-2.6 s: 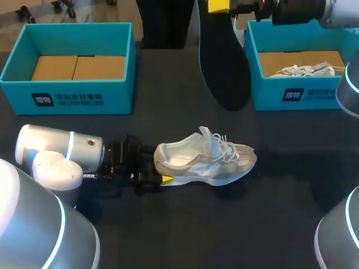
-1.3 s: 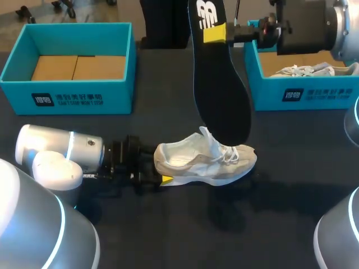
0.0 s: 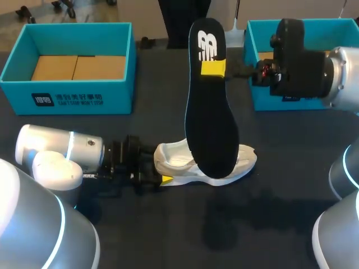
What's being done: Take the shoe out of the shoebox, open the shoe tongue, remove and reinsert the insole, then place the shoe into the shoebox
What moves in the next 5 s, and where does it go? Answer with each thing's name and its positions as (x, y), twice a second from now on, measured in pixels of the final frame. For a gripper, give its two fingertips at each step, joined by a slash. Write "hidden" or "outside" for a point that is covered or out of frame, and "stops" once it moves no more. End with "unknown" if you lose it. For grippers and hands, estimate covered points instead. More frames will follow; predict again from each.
robot's left gripper: (170, 157)/(172, 178) (170, 157)/(172, 178) (169, 157)/(171, 180) (165, 152)/(167, 175) (164, 151)/(165, 174) (160, 147)/(163, 170) (157, 143)/(160, 166) (160, 137)/(163, 160) (162, 132)/(165, 156) stops

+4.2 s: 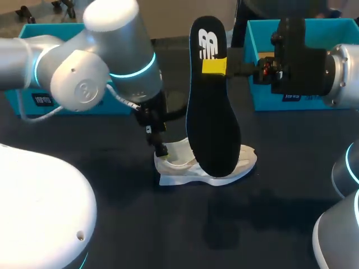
robot's left gripper: (162, 132)/(165, 156) (164, 132)/(167, 156) (164, 132)/(167, 156) (164, 132)/(166, 156) (164, 132)/(166, 156) (170, 123)/(174, 147) (176, 125)/(179, 149) (178, 126)/(181, 150) (190, 129)/(193, 152) (192, 132)/(195, 154) (195, 140)/(197, 154)

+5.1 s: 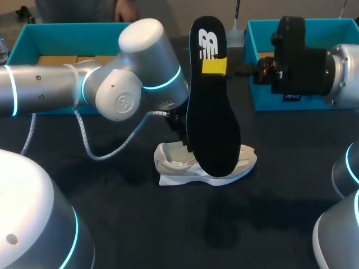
white and beige sneaker: (204, 161) (204, 161) (198, 159) (190, 154) (184, 146) (182, 146) (184, 149) (190, 152) (194, 156) (193, 160) (192, 165)
robot's left gripper: (195, 142)/(197, 153) (196, 149)/(196, 150) (198, 146)/(198, 147) (191, 144)/(190, 144) (185, 131)/(184, 131) (185, 131)/(184, 132) (187, 139)/(186, 139) (195, 142)/(193, 142) (206, 149)/(205, 149) (203, 153)/(202, 152) (209, 158)/(201, 154)

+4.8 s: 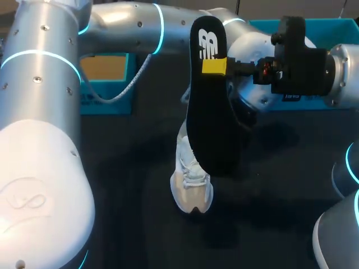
black and blue insole: (212, 101) (212, 101) (212, 101) (212, 101) (212, 101) (213, 100) (213, 99) (219, 96) (216, 95) stops
robot's left gripper: (203, 157)/(202, 157) (217, 152)/(198, 144) (230, 119)/(202, 116) (226, 105)/(193, 103) (218, 99)/(184, 103) (216, 96)/(184, 106) (215, 95)/(184, 106) (202, 81)/(175, 94) (193, 73)/(173, 92) (183, 71)/(172, 93) (176, 73)/(171, 97)
robot's right gripper: (202, 68)/(202, 68) (202, 68)/(202, 68) (202, 68)/(202, 68) (202, 68)/(202, 68) (202, 68)/(202, 68) (202, 68)/(202, 68) (202, 67)/(202, 68) (211, 59)/(211, 59) (210, 52)/(210, 53) (220, 55)/(220, 56) (222, 60)/(222, 61)

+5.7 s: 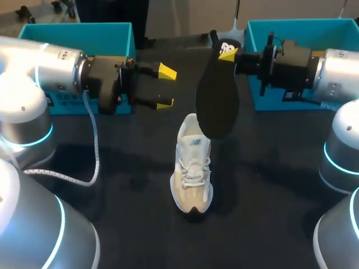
black and blue insole: (219, 92) (210, 100) (197, 101) (190, 103) (184, 102) (179, 100) (179, 100) (179, 100) (179, 101) (176, 99) (174, 92)
robot's left gripper: (175, 78)/(173, 102) (174, 81)/(176, 105) (184, 83)/(186, 103) (189, 92)/(190, 97) (187, 95)/(188, 97) (178, 94)/(178, 96) (178, 94)/(178, 96) (178, 94)/(178, 96) (178, 94)/(178, 96) (176, 93)/(176, 96) (174, 92)/(174, 94)
robot's right gripper: (220, 58)/(220, 59) (208, 69)/(208, 70) (192, 72)/(192, 73) (188, 73)/(188, 74) (188, 66)/(189, 78) (202, 65)/(203, 92) (205, 74)/(206, 99) (225, 77)/(225, 102) (229, 80)/(228, 105) stops

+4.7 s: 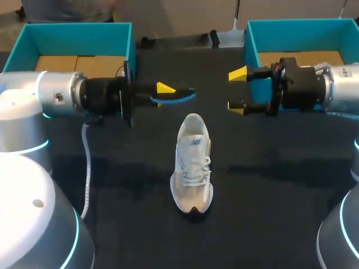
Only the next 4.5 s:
black and blue insole: (174, 96) (174, 90) (175, 85) (175, 82) (177, 88) (174, 98) (177, 105) (177, 103) (177, 101) (177, 99)
robot's left gripper: (175, 93)/(175, 95) (174, 90)/(174, 92) (174, 83)/(174, 84) (174, 81)/(174, 82) (175, 81)/(175, 81) (173, 89)/(173, 88) (175, 95)/(175, 94) (178, 93)/(178, 91) (177, 89)/(176, 87) (176, 85)/(175, 84)
robot's right gripper: (229, 80)/(228, 105) (229, 79)/(228, 105) (229, 80)/(228, 105) (229, 80)/(228, 105) (229, 80)/(228, 105) (229, 80)/(228, 105) (229, 80)/(228, 105) (223, 79)/(228, 102) (210, 68)/(225, 92) (195, 59)/(219, 80)

